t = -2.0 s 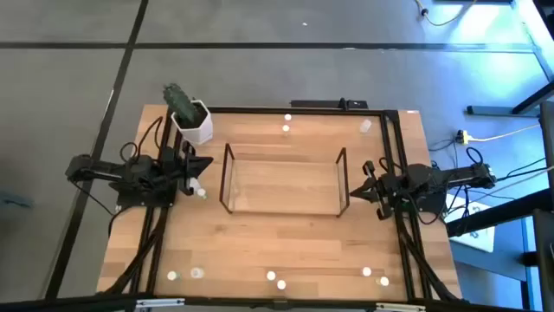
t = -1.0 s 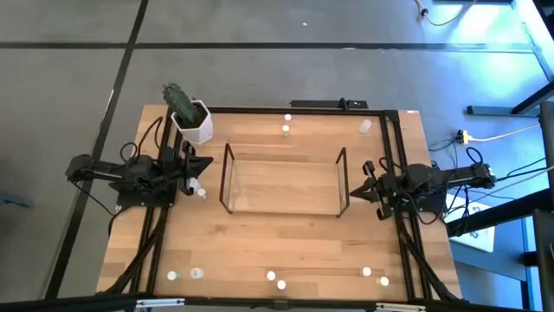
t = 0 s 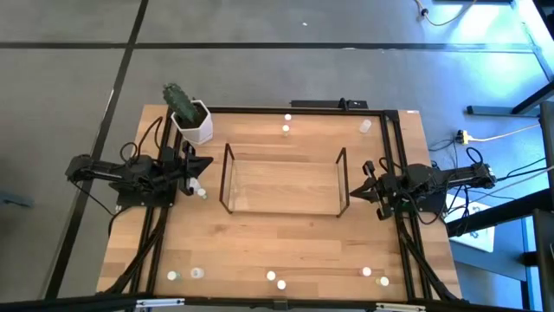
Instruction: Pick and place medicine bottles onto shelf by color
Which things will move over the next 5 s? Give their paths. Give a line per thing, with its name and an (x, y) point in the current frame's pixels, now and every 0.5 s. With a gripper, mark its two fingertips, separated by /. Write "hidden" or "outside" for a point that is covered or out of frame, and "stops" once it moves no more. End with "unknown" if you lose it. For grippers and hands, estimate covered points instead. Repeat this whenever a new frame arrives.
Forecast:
robot's left gripper: (214, 160)/(214, 160) (210, 159)/(210, 159) (213, 151)/(213, 151) (223, 146)/(223, 146) (225, 147)/(225, 147) (224, 150)/(224, 150) (211, 172)/(211, 172) (199, 182)/(199, 182) (202, 183)/(202, 183) (200, 184)/(200, 184) (192, 192)/(192, 192)
robot's right gripper: (350, 194)/(350, 193) (350, 194)/(350, 193) (350, 194)/(350, 193) (350, 190)/(350, 189) (365, 179)/(365, 178) (369, 167)/(369, 166) (363, 167)/(363, 166) stops

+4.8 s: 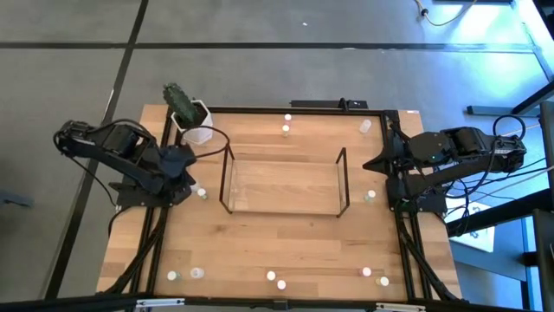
robot's left gripper: (194, 184)/(194, 184) (194, 205)/(194, 205) (194, 198)/(194, 199) (194, 197)/(194, 198) (194, 188)/(197, 203) (194, 186)/(197, 206) (193, 186)/(199, 204) (188, 186)/(205, 191) (185, 187)/(203, 185) (184, 188)/(201, 183) (193, 193)/(209, 185)

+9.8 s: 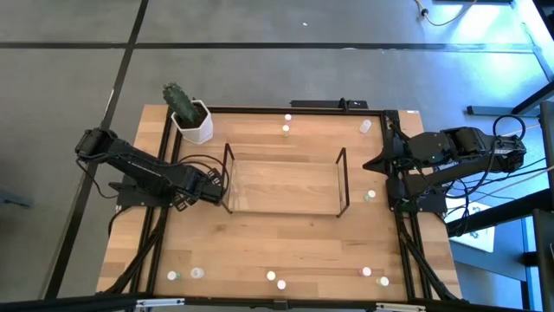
green medicine bottle with white cap: hidden hidden hidden hidden hidden hidden hidden (192, 211) (198, 202) (212, 186) (234, 168)
robot's left gripper: (198, 194)/(205, 189) (198, 193)/(205, 190) (198, 192)/(205, 190) (199, 192)/(206, 191) (199, 193)/(206, 192) (198, 195)/(205, 195) (195, 202)/(202, 204) (192, 205)/(196, 208) (198, 198)/(199, 203) (213, 182)/(214, 188) (236, 163)/(237, 169)

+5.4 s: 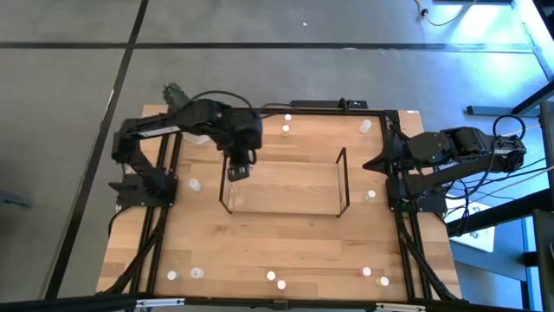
robot's left gripper: (247, 162)/(248, 168) (254, 165)/(255, 171) (257, 166)/(259, 171) (252, 168)/(254, 174) (253, 163)/(254, 168) (253, 162)/(254, 167) (250, 165)/(251, 171) stops
robot's right gripper: (363, 168)/(363, 167) (363, 168)/(363, 167) (362, 164)/(362, 163) (362, 156)/(363, 155) stops

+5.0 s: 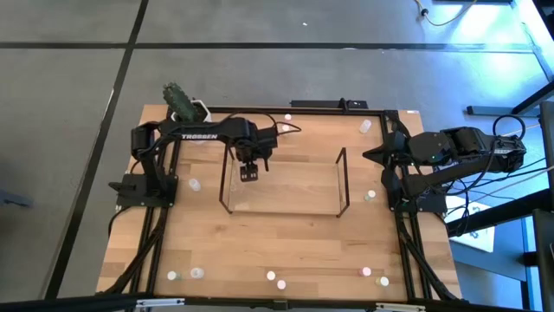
robot's left gripper: (249, 157)/(250, 170) (250, 146)/(252, 160) (239, 136)/(245, 151) (237, 146)/(242, 162) (236, 136)/(242, 152) (237, 120)/(245, 134) (238, 116)/(246, 129) stops
robot's right gripper: (362, 156)/(363, 155) (362, 156)/(363, 155) (362, 156)/(363, 155) (362, 156)/(363, 155) (361, 138)/(361, 137) (369, 123)/(369, 123) (373, 121)/(375, 120) (365, 118)/(377, 113) (364, 117)/(378, 111) (364, 123)/(378, 120) (361, 122)/(375, 120)

